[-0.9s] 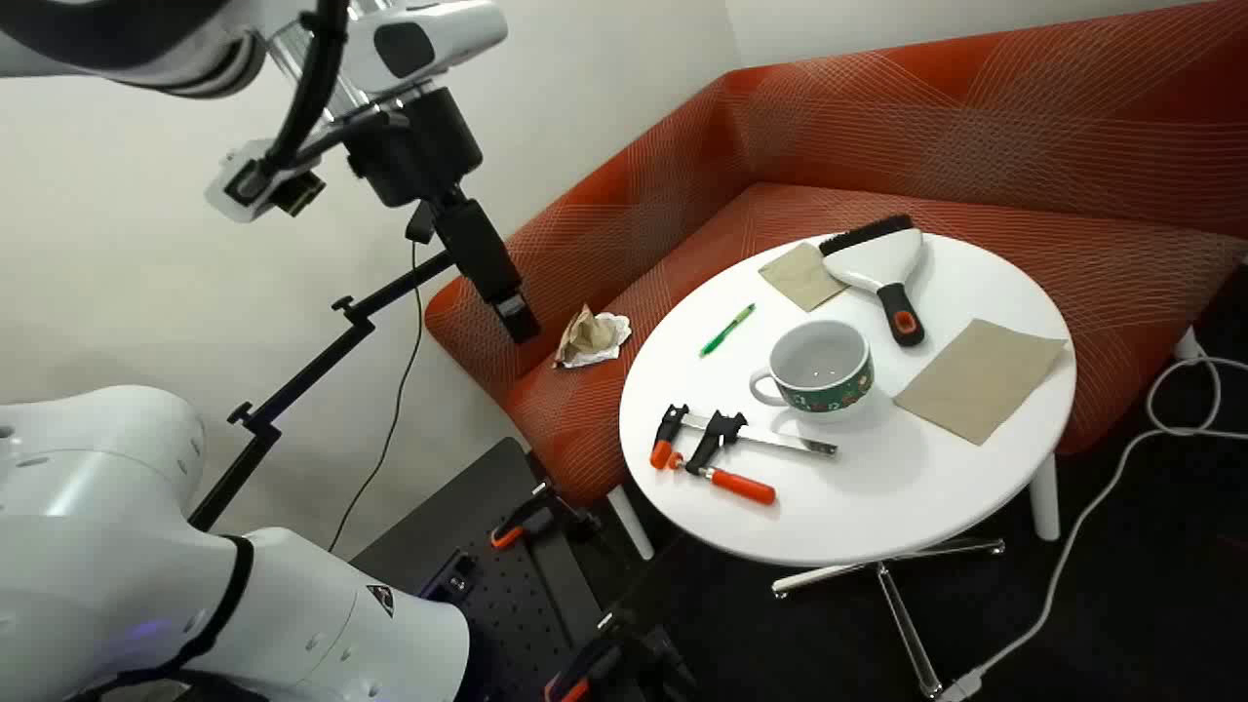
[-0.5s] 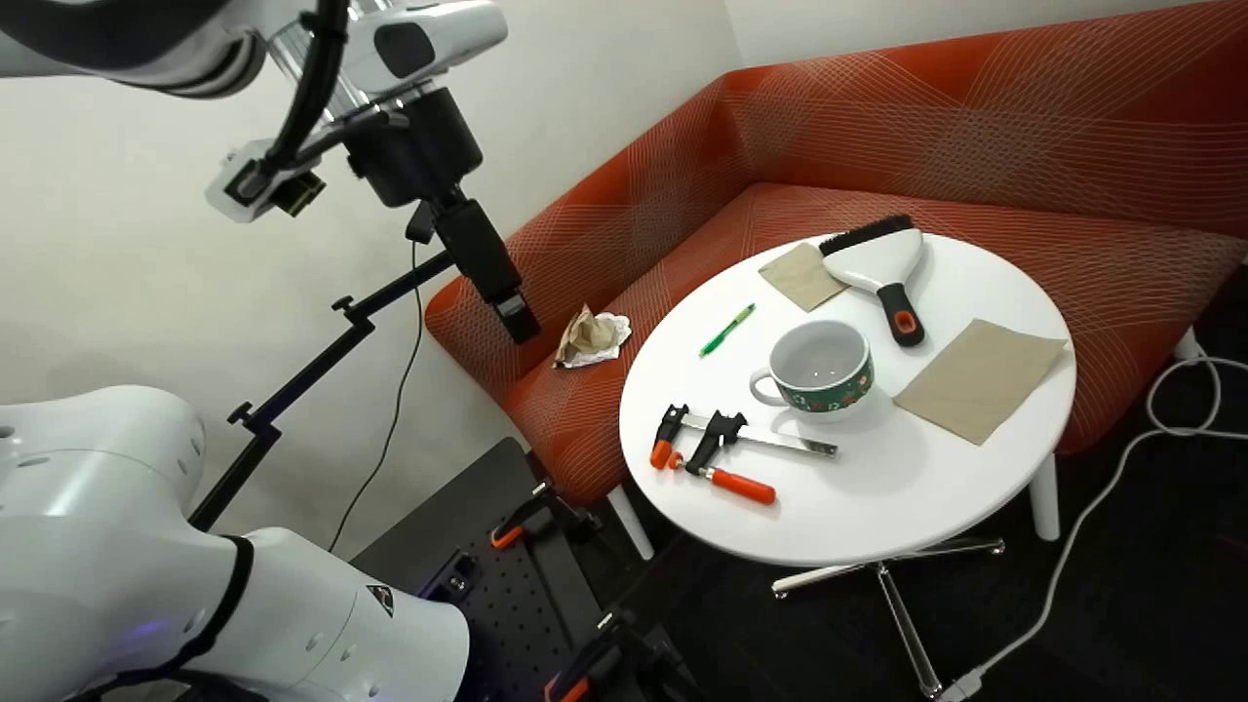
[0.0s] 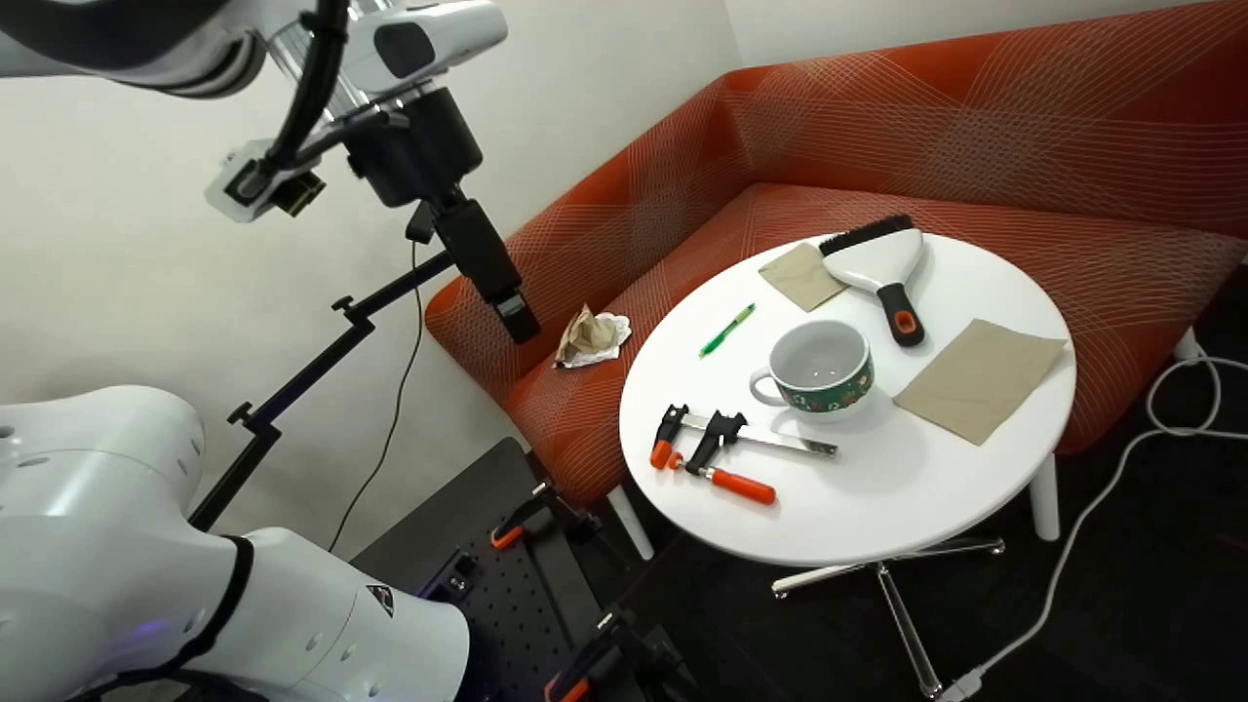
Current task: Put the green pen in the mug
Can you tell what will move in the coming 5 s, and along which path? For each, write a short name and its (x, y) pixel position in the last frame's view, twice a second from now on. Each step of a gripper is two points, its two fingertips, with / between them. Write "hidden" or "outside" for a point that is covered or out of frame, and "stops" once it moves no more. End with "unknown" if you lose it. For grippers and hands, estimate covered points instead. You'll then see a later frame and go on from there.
gripper: (533, 334)/(508, 302) (547, 316)/(516, 293) (595, 269)/(556, 263) (642, 253)/(605, 245) (665, 256)/(629, 249) (666, 257)/(631, 250) (687, 267)/(651, 259) (711, 286)/(675, 277) (733, 299)/(698, 291) (750, 308)/(716, 296) (758, 316)/(724, 303)

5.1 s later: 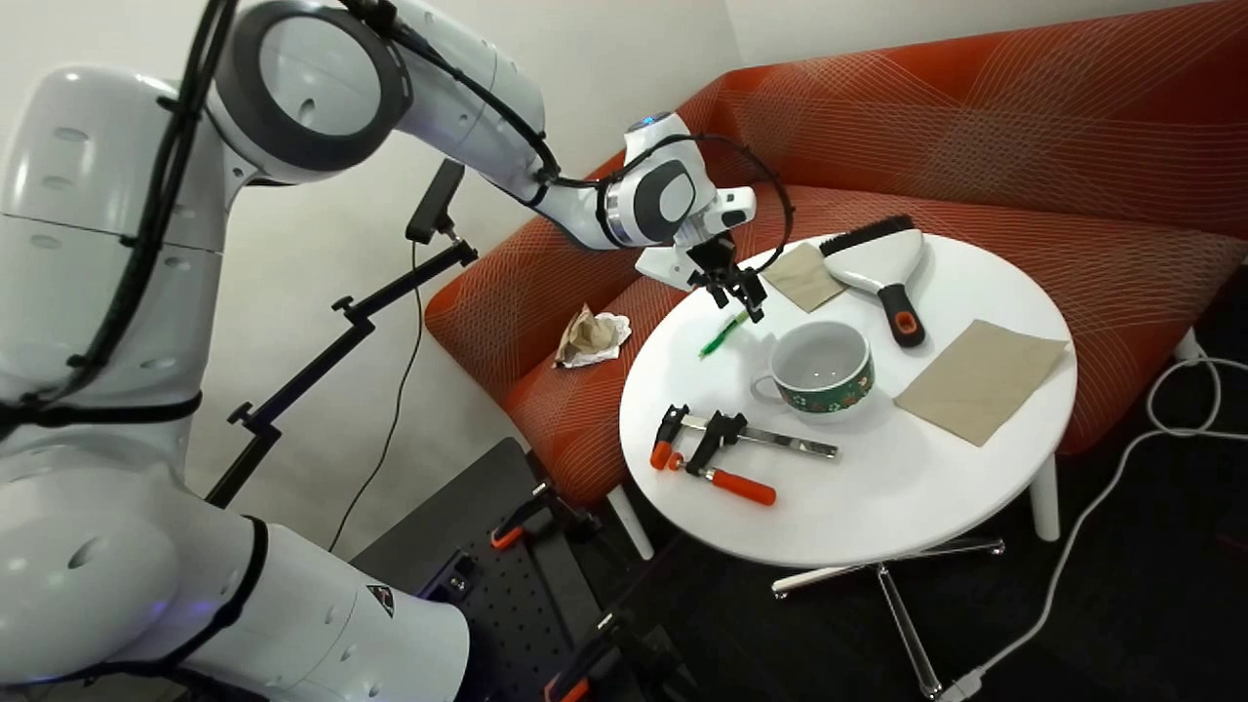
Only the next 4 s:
green pen: (727, 330) (727, 329) (727, 326) (719, 264) (747, 217) (794, 211) (815, 275) (822, 320) (825, 333)
gripper: (759, 317)/(726, 304) (757, 319)/(742, 313) (750, 311)/(746, 310) (742, 246)/(738, 244) (771, 192)/(769, 189) (814, 187)/(813, 183) (837, 256)/(838, 251) (841, 313)/(842, 308) (839, 326)/(842, 312)

